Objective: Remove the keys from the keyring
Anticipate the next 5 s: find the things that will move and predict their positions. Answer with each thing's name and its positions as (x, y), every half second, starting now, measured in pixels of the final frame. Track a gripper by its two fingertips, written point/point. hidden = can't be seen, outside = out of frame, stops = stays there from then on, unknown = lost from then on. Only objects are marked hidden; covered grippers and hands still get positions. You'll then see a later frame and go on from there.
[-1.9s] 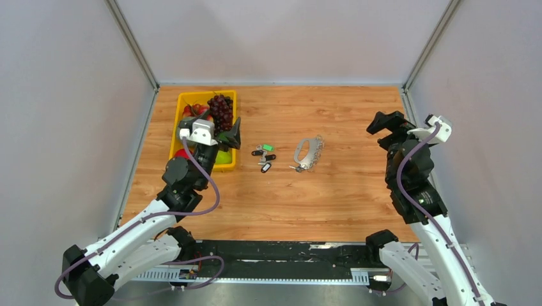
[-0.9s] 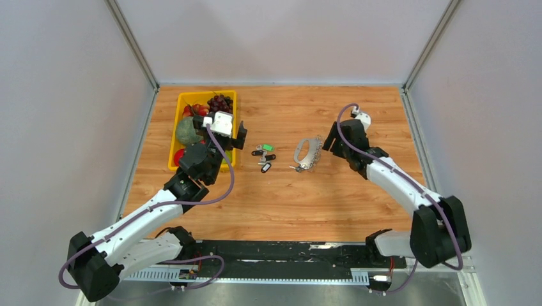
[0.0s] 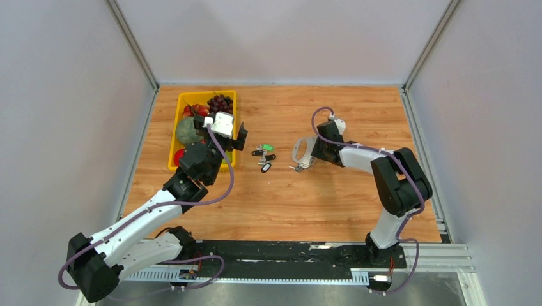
large metal keyring plate: (306, 152) (312, 149) (313, 135) (311, 135) (307, 142) (302, 144) (302, 143) (302, 144) (300, 143) (297, 142) (295, 140)
key with blue tag: (296, 168) (296, 160) (300, 144) (293, 148) (288, 153) (284, 158) (285, 164) (288, 169) stops
robot's left gripper: (214, 114)/(242, 122) (226, 114)/(252, 127) (252, 124)/(271, 145) (269, 137)/(280, 163) (270, 137)/(281, 163) (275, 142)/(284, 168) (279, 150)/(284, 169) (282, 156)/(285, 175) (285, 159)/(287, 181) (289, 159)/(292, 179) (294, 168)/(295, 173)
robot's right gripper: (314, 152)/(318, 153) (318, 143)/(318, 143) (322, 128)/(322, 128) (318, 126)/(318, 126) (313, 130)/(313, 130) (310, 130)/(310, 130) (307, 132)/(307, 132) (306, 133)/(306, 133) (305, 133)/(305, 133) (301, 132)/(301, 132) (297, 131)/(297, 131)

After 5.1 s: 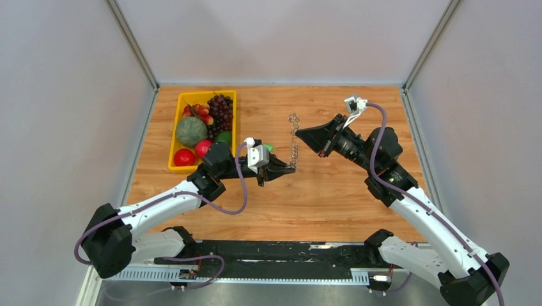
large metal keyring plate: (295, 139) (301, 157) (272, 161) (270, 177) (281, 180) (283, 179) (285, 177) (287, 184) (279, 189) (290, 185) (297, 184)
key with blue tag: (291, 169) (286, 160) hidden (278, 159) (280, 163) (281, 166) (279, 158) (281, 167) stops
robot's left gripper: (295, 169)/(295, 170) (291, 162)/(291, 162) (278, 155)/(278, 155) (278, 156)/(278, 156) (285, 168)/(285, 168) (284, 170)/(284, 170) (280, 159)/(280, 159) (282, 166)/(282, 166) (284, 171)/(284, 171) (284, 170)/(284, 170) (282, 166)/(282, 166)
robot's right gripper: (297, 131)/(297, 131) (308, 128)/(315, 126) (300, 145)/(315, 134) (291, 168)/(299, 156) (288, 170)/(289, 167) (286, 169)/(286, 169) (289, 173)/(293, 162) (293, 177)/(297, 165) (291, 178)/(292, 173) (290, 176)/(290, 176) (300, 171)/(300, 171)

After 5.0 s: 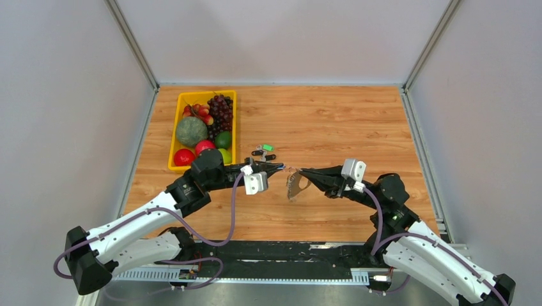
large metal keyring plate: (297, 184) (287, 180) (271, 181) (282, 188) (277, 194) (280, 193) (275, 195) (274, 195) (271, 199) (267, 200) (268, 203)
key with blue tag: (281, 167) (279, 165) (278, 163) (279, 170) (281, 174) (277, 176) (271, 177) (268, 178) stops
robot's left gripper: (282, 165)/(282, 165) (281, 162)/(281, 162) (279, 163)/(279, 163) (282, 170)/(282, 170) (283, 174)/(283, 174) (281, 177)/(281, 177) (269, 172)/(269, 172) (268, 174)/(268, 174) stops
robot's right gripper: (301, 170)/(301, 170) (306, 168)/(306, 168) (296, 170)/(300, 161) (295, 173)/(298, 164) (287, 178)/(289, 170) (282, 181)/(283, 174) (281, 183)/(283, 175) (281, 183)/(282, 175) (276, 186)/(277, 180) (270, 197)/(270, 190) (268, 194)/(268, 191)

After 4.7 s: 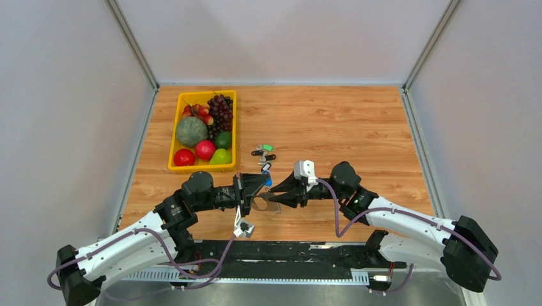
robot's right gripper: (268, 198)/(268, 191) (268, 192)/(268, 189) (270, 189)/(270, 189) (277, 179)/(277, 179) (277, 180)/(277, 180) (275, 182)/(275, 182) (275, 187)/(275, 187) (269, 188)/(269, 188) (276, 186)/(278, 177) (278, 188)/(280, 180) (277, 189)/(279, 182)

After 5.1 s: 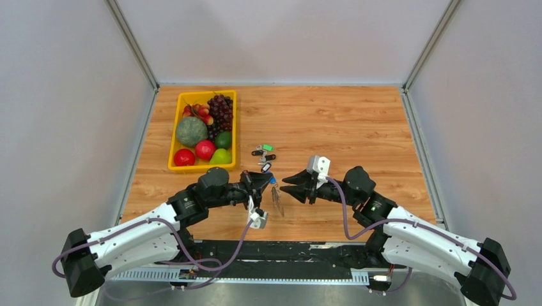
large metal keyring plate: (277, 200) (279, 188) (268, 186) (271, 194) (272, 192) (272, 189) (285, 190) (276, 198) (274, 191) (285, 184) (295, 204)
key with blue tag: (273, 180) (275, 172) hidden hidden hidden hidden hidden hidden hidden hidden (284, 180)
robot's left gripper: (272, 177)/(272, 177) (274, 169)/(274, 169) (271, 174)/(271, 174) (271, 175)/(271, 175) (272, 177)/(272, 177) (271, 176)/(271, 176) (274, 178)/(274, 178) (274, 179)/(274, 179) (275, 181)/(275, 181) (276, 178)/(276, 178) (282, 182)/(282, 182)
robot's right gripper: (280, 187)/(282, 180) (293, 184)/(296, 177) (290, 185)/(292, 179) (279, 186)/(281, 179) (273, 183)/(275, 176) (277, 182)/(277, 182) (281, 198)/(282, 187) (281, 190)/(282, 182) (276, 186)/(278, 181) (282, 187)/(282, 187) (292, 189)/(292, 189)

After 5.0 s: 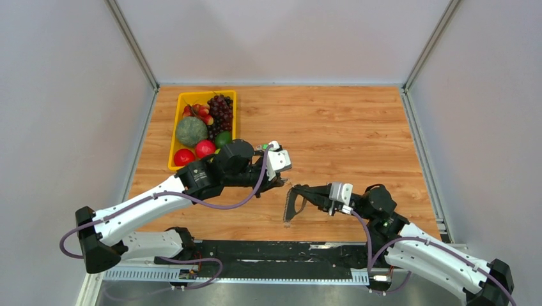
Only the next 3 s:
large metal keyring plate: (295, 204) (292, 195) (293, 184) (314, 171) (320, 168) (319, 149) (351, 144)
key with blue tag: (284, 180) (283, 182) (283, 184) hidden hidden (260, 163) (260, 163)
robot's left gripper: (282, 182)/(282, 182) (285, 187)/(285, 187) (288, 194)/(288, 194) (280, 179)/(280, 179) (260, 155)/(260, 155) (247, 142)/(268, 150) (222, 121)/(248, 123)
robot's right gripper: (292, 190)/(292, 190) (286, 187)/(286, 187) (291, 178)/(291, 178) (319, 158)/(319, 158) (332, 154)/(332, 154) (327, 124)/(332, 122) (332, 102)/(359, 102)

